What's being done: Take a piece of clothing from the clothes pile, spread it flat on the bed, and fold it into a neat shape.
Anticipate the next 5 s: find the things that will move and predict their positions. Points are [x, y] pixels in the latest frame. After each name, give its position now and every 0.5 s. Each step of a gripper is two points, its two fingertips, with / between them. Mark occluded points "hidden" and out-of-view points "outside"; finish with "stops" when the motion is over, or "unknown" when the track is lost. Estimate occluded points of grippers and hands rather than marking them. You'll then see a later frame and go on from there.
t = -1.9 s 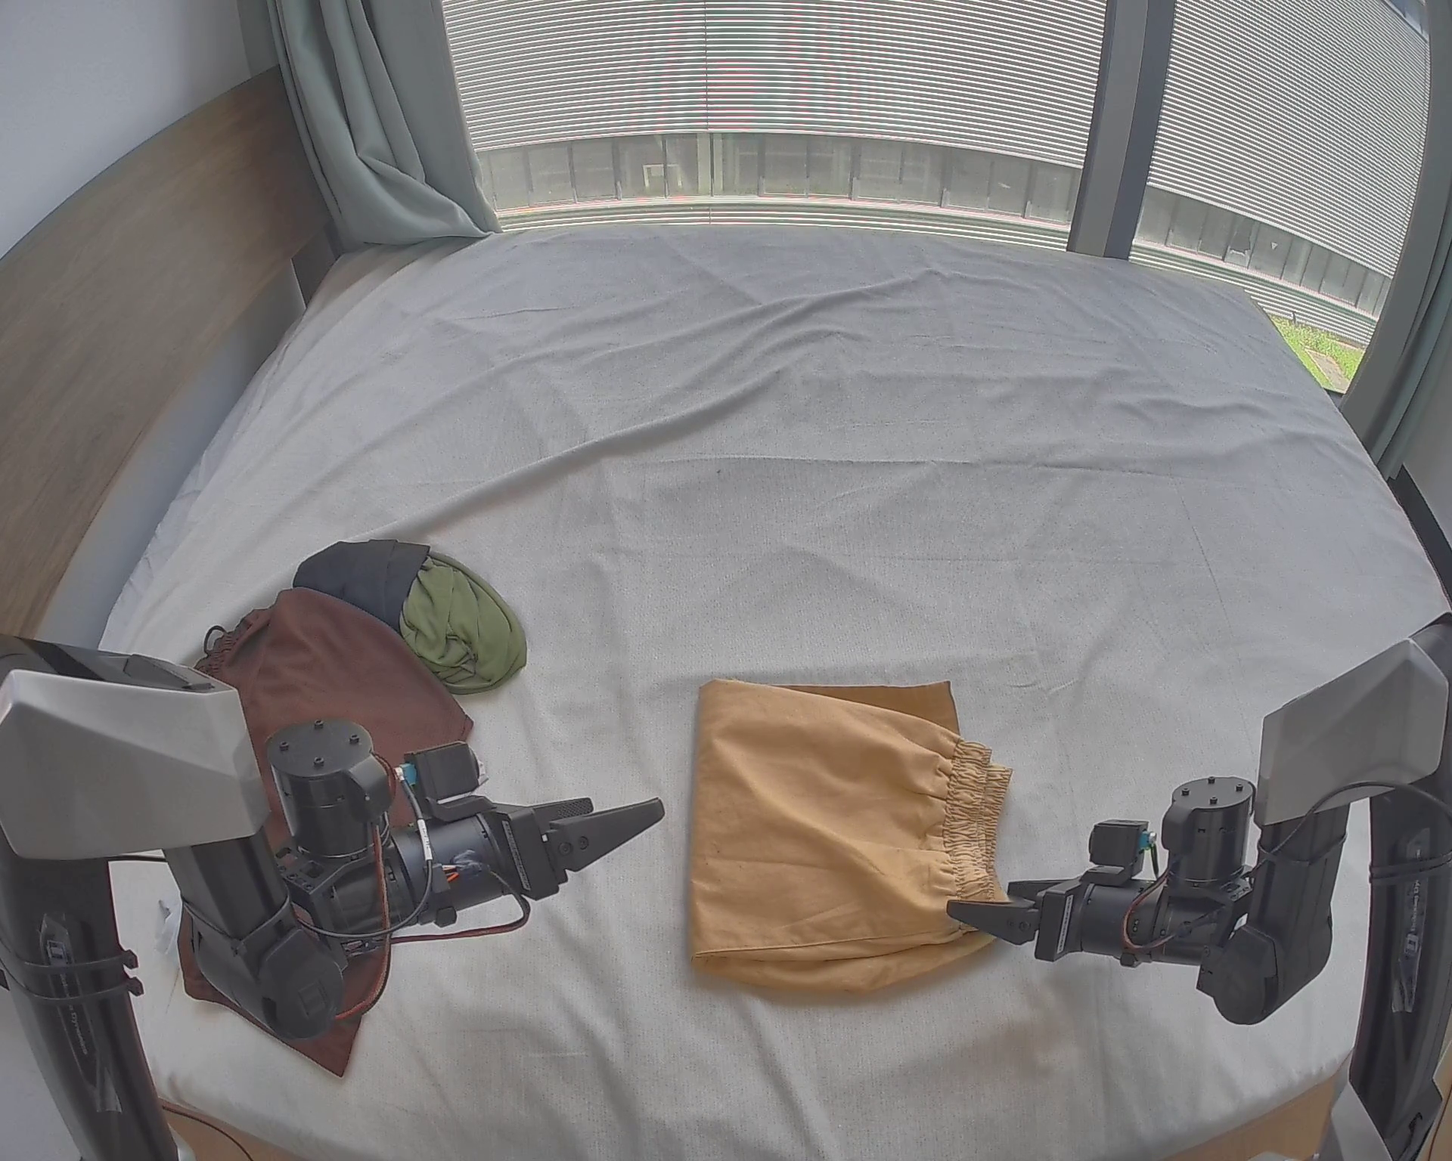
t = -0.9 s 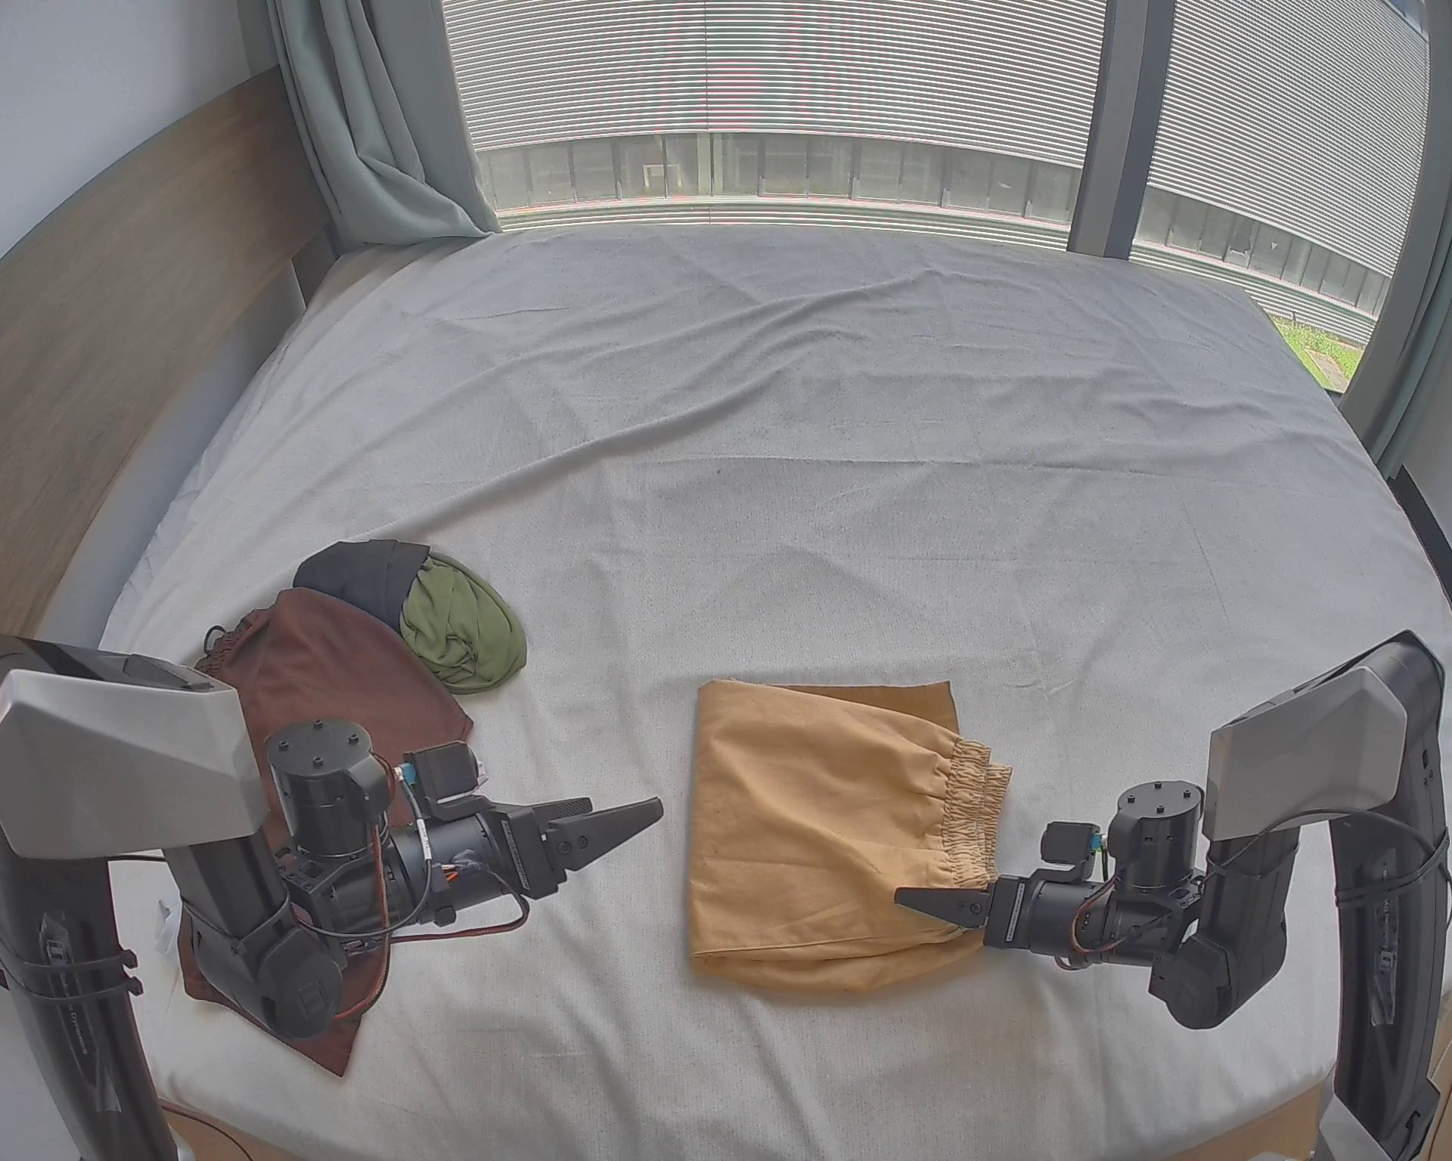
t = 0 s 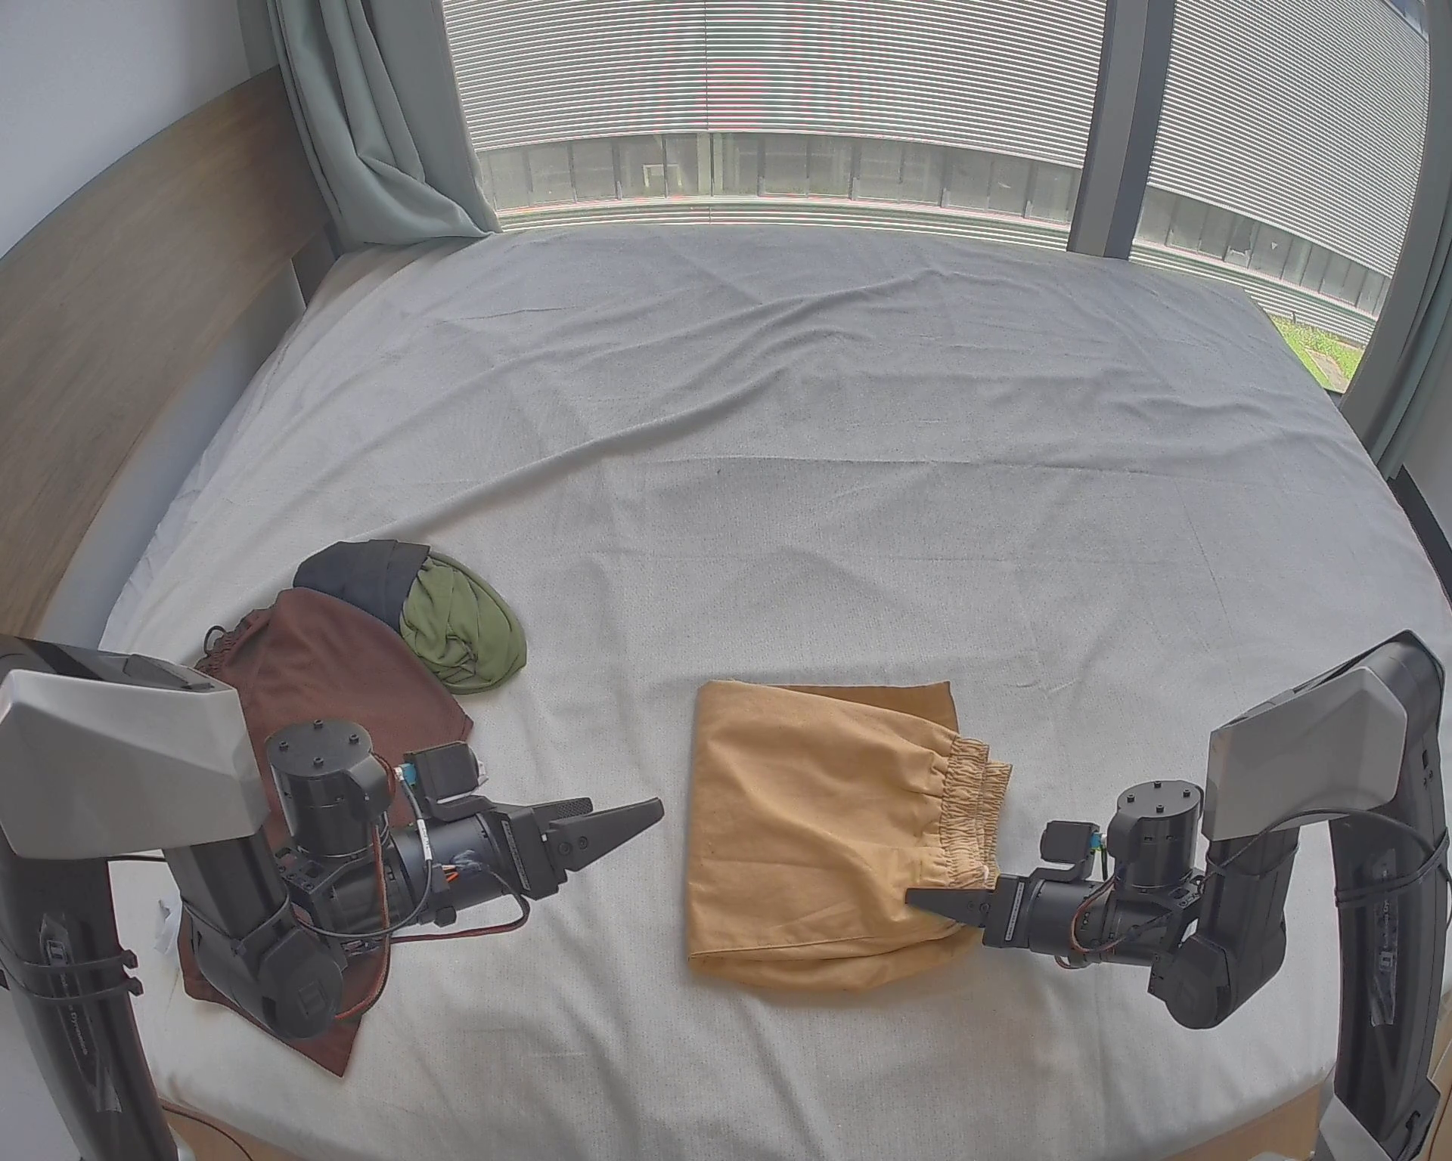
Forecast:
tan folded shorts: [837, 832] [835, 830] [835, 829] [835, 828] [833, 826] [829, 820] [826, 808] [820, 783] [815, 756] [810, 718] [797, 663]
robot's left gripper: [589, 805]/[657, 812] [589, 808]/[657, 814] [586, 806]/[655, 815] [556, 793]/[626, 864] [541, 798]/[603, 879] stops
robot's right gripper: [909, 890]/[944, 894] [922, 893]/[931, 894] [921, 892]/[930, 892] [917, 883]/[926, 884] [915, 879]/[925, 879] [898, 850]/[907, 850] [894, 819]/[903, 818] [892, 766]/[901, 765] [889, 732]/[897, 730] [881, 675]/[888, 674] [867, 609]/[874, 608]

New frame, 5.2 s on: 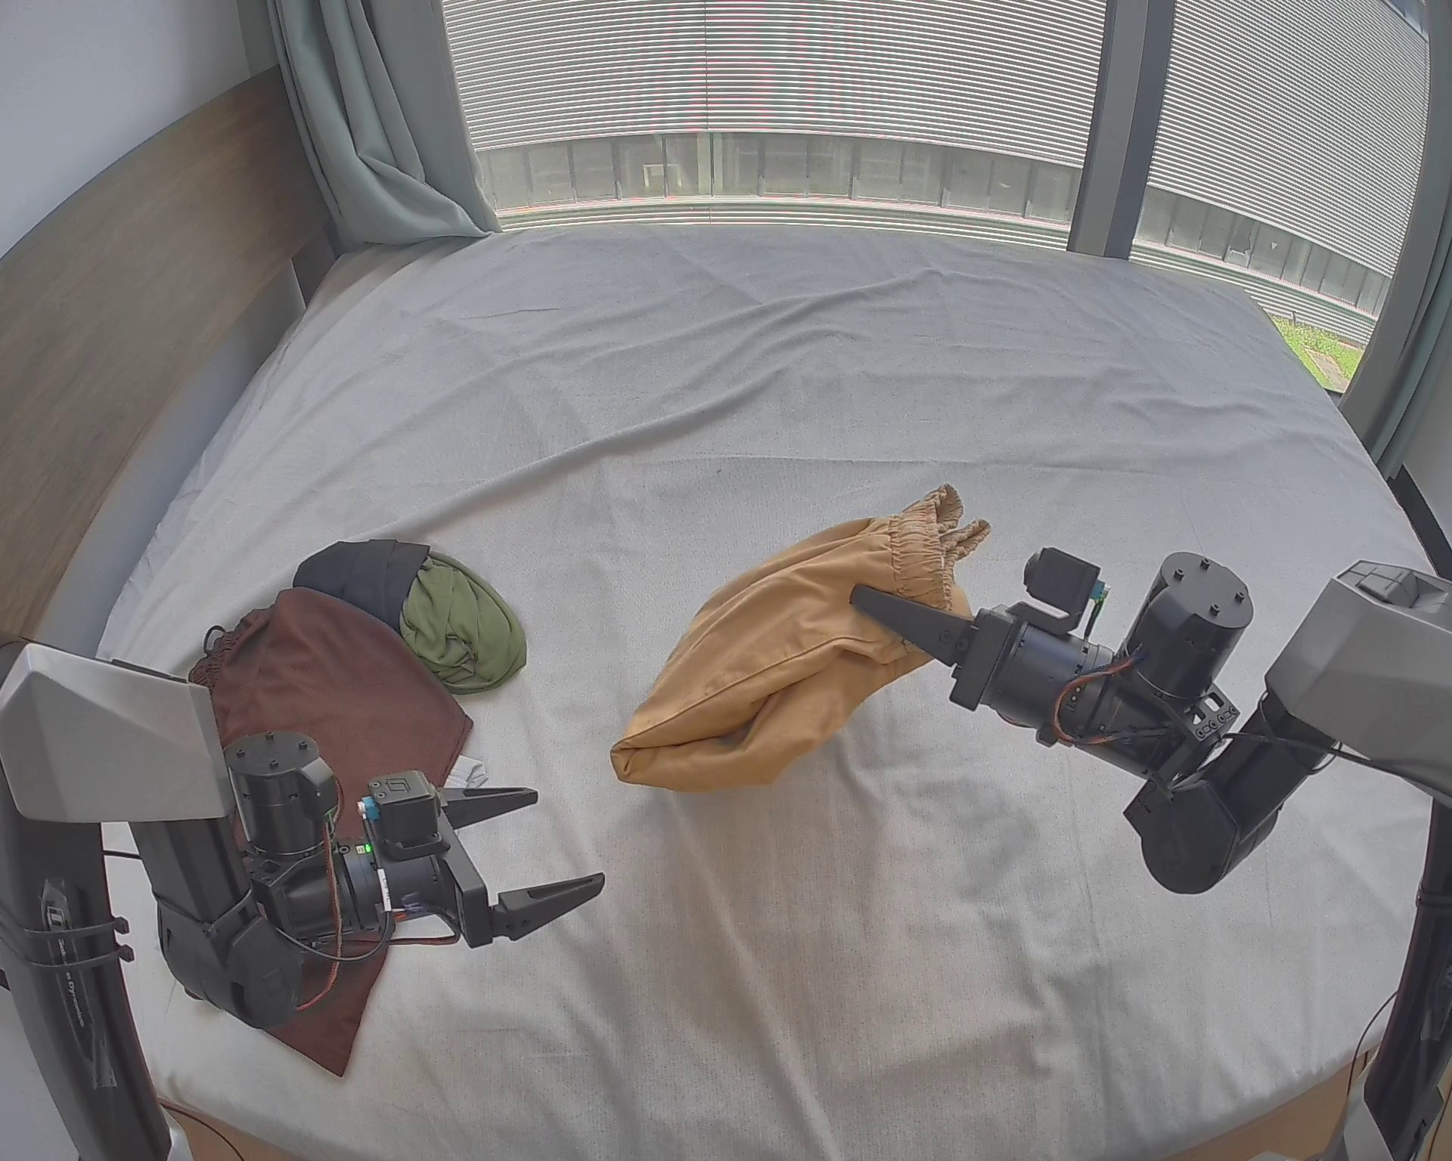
tan folded shorts: [789, 642] [769, 624] [764, 647] [758, 625] [750, 588] [754, 573] [760, 566] [759, 575] [761, 590] [769, 612] [777, 635]
robot's right gripper: [856, 589]/[863, 588] [828, 572]/[834, 571] [821, 606]/[827, 605] [815, 565]/[821, 565] [798, 518]/[804, 519] [811, 552]/[817, 552] [809, 496]/[815, 497] [800, 468]/[807, 469] [823, 583]/[830, 585] [846, 648]/[853, 649] [847, 678]/[853, 679]

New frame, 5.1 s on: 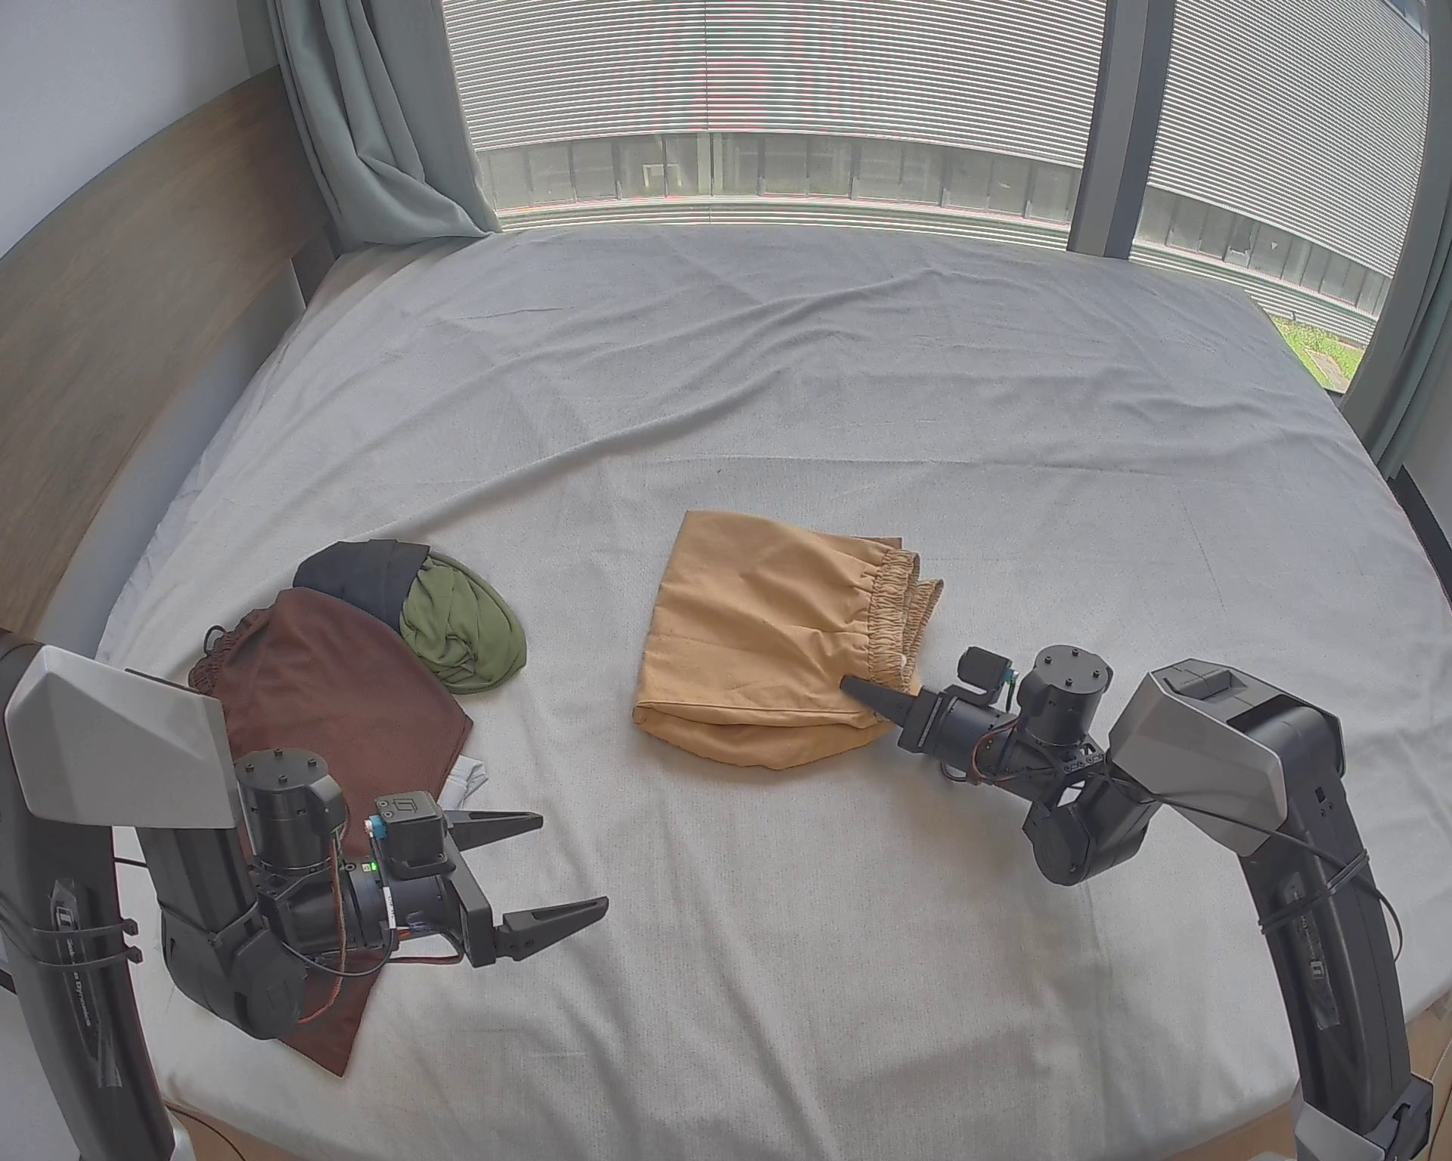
robot's left gripper: [542, 824]/[604, 905] [543, 824]/[604, 905] [542, 822]/[604, 903] [542, 819]/[603, 901] [542, 819]/[604, 901] [541, 818]/[603, 899] [540, 818]/[601, 899] [540, 819]/[602, 900] [542, 817]/[604, 899] [536, 782]/[600, 876] [561, 770]/[626, 889]
robot's right gripper: [847, 680]/[853, 681] [834, 680]/[866, 685] [829, 748]/[873, 746] [787, 786]/[834, 774] [779, 672]/[818, 671] [796, 571]/[832, 584] [799, 639]/[836, 649] [806, 684]/[844, 691] [806, 665]/[844, 670] [839, 655]/[884, 638] [892, 722]/[958, 660]

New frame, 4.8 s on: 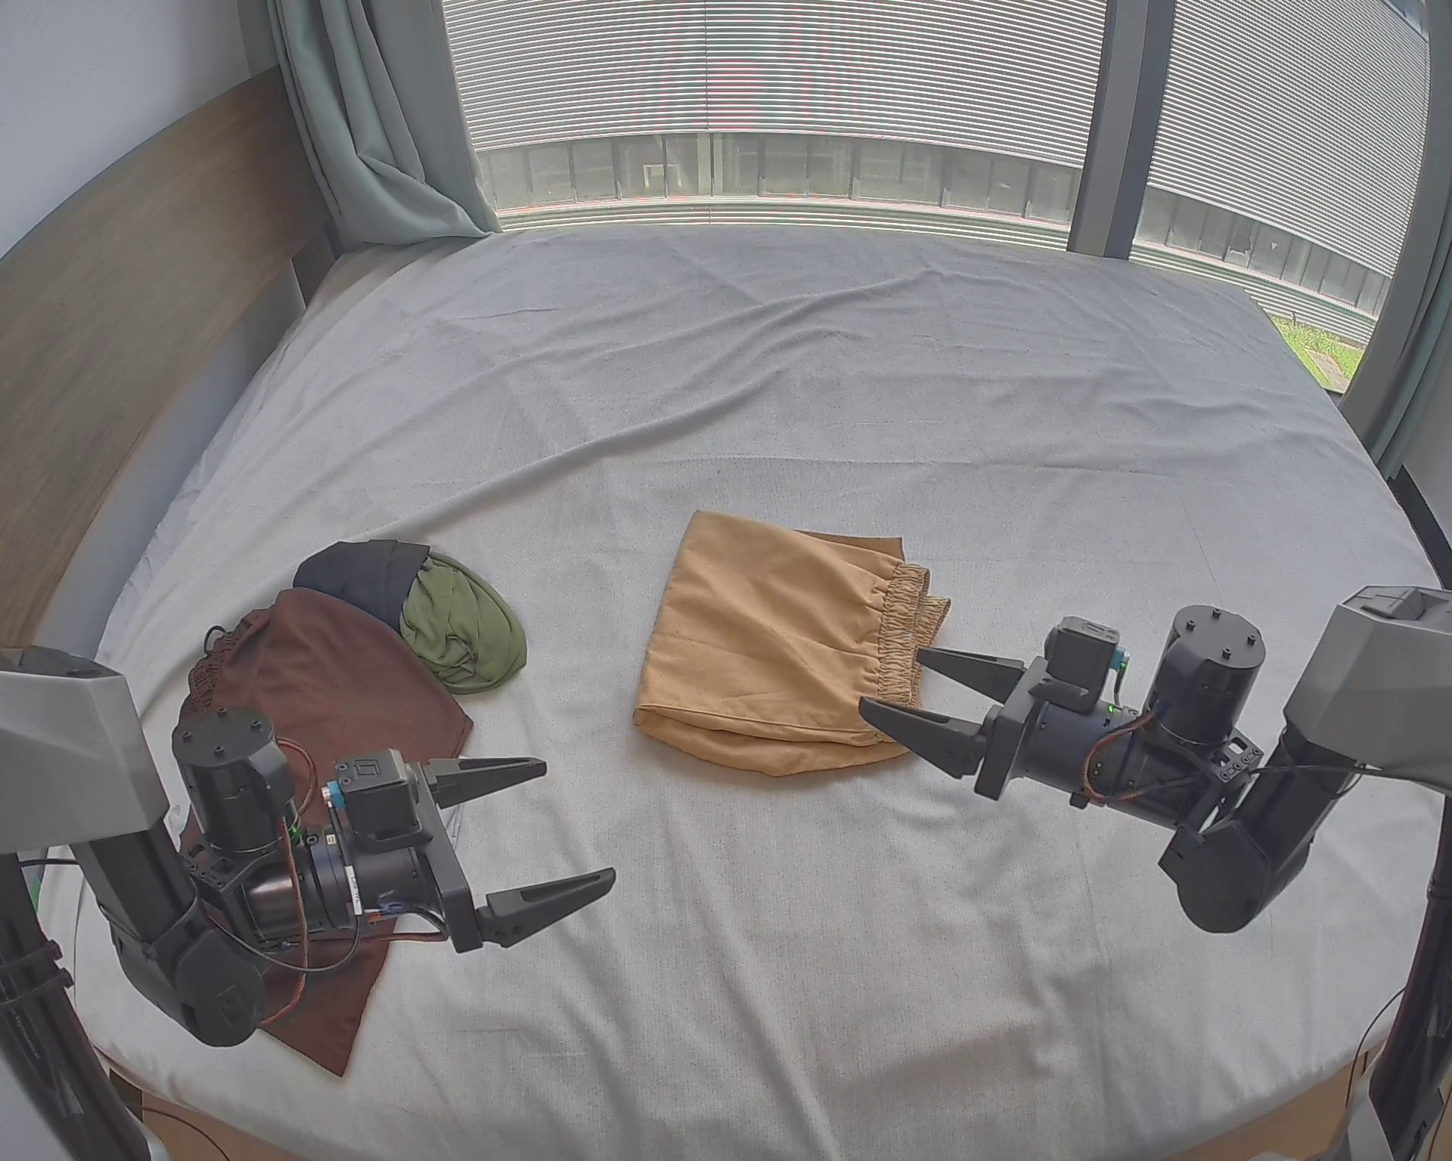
robot's left gripper: [544, 772]/[609, 877] [562, 787]/[626, 928] [495, 808]/[561, 985] [403, 748]/[482, 946] [319, 748]/[402, 960] [212, 809]/[298, 1014] [128, 911]/[223, 1106] [119, 967]/[223, 1126] [110, 980]/[221, 1090] [64, 973]/[168, 1030] [68, 973]/[173, 1034]
robot's right gripper: [865, 699]/[922, 651] [934, 718]/[1003, 651] [1047, 715]/[1108, 629] [1232, 720]/[1270, 609] [1342, 782]/[1369, 658] [1402, 946]/[1442, 812] [1397, 990]/[1450, 884] [1373, 967]/[1448, 915] [1366, 974]/[1442, 920] stops

